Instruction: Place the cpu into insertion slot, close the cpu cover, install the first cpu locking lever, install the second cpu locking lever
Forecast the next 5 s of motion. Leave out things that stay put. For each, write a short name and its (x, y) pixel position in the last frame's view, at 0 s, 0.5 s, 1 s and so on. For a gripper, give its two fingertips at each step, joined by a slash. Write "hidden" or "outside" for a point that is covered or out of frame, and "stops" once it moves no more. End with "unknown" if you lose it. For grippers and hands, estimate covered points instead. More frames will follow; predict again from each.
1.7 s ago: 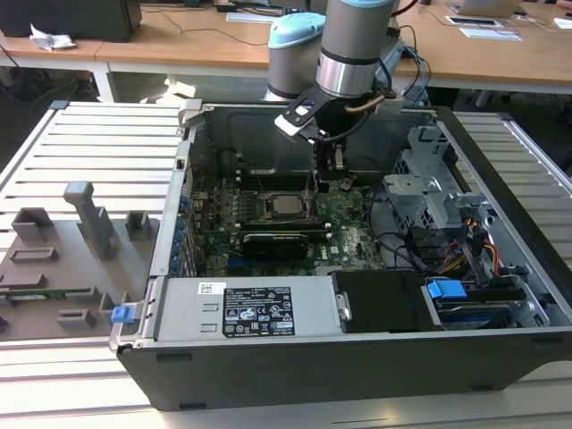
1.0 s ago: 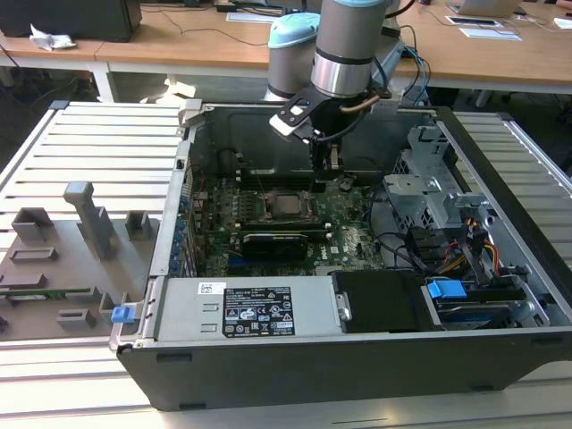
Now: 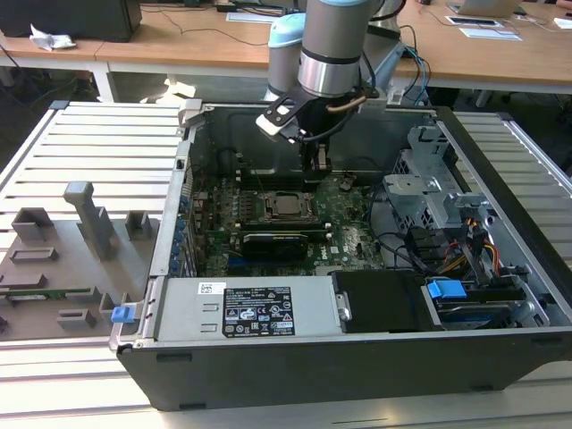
black two-finger gripper: (308, 189)/(308, 192) (303, 189)/(303, 192) (298, 189)/(298, 192) (295, 189)/(295, 192) (291, 191)/(291, 193) (289, 194)/(289, 196) (280, 198)/(280, 201) (273, 201)/(273, 204) stops

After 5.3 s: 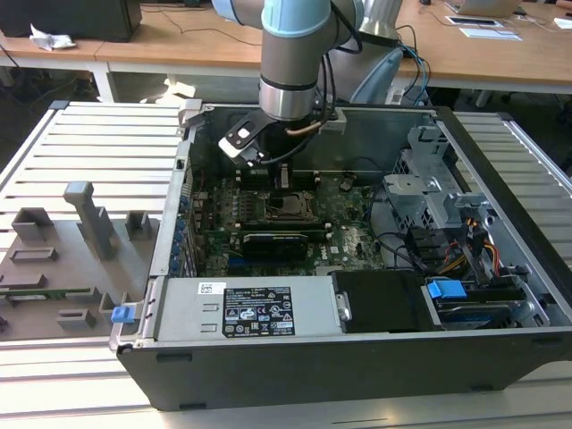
black two-finger gripper: (277, 205)/(277, 207) (278, 200)/(278, 203) (285, 199)/(285, 201) (295, 199)/(295, 202) (298, 190)/(298, 192) (299, 180)/(299, 182) (299, 173)/(299, 175) stops

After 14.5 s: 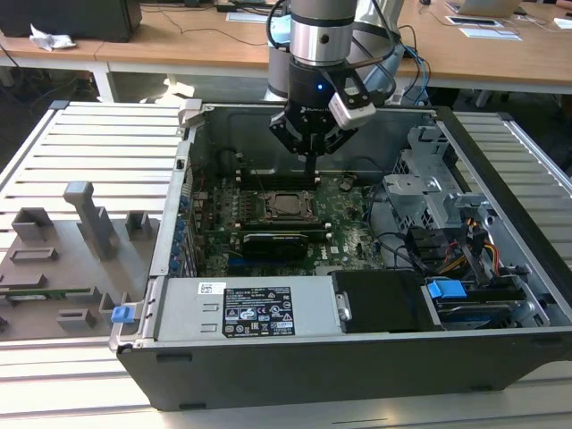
black two-finger gripper: (308, 173)/(312, 173) (303, 173)/(307, 173) (299, 173)/(302, 173) (294, 173)/(297, 173) (289, 173)/(292, 173) (279, 173)/(283, 173) (272, 173)/(275, 173) (267, 173)/(271, 173) (264, 173)/(268, 173) (262, 171)/(265, 171) (260, 169)/(264, 169)

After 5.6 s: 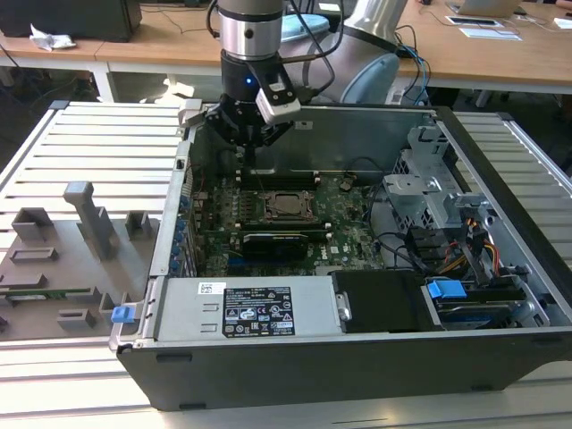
thin metal CPU locking lever: (259, 180) (259, 180) (259, 180) (259, 180) (262, 179) (265, 178) (277, 182) (283, 184) stops
black two-finger gripper: (248, 167)/(252, 167) (245, 166)/(249, 166) (244, 166)/(248, 166) (244, 167)/(248, 167) (252, 167)/(256, 167) (259, 167)/(263, 167) (267, 168)/(271, 168) (272, 168)/(275, 168) stops

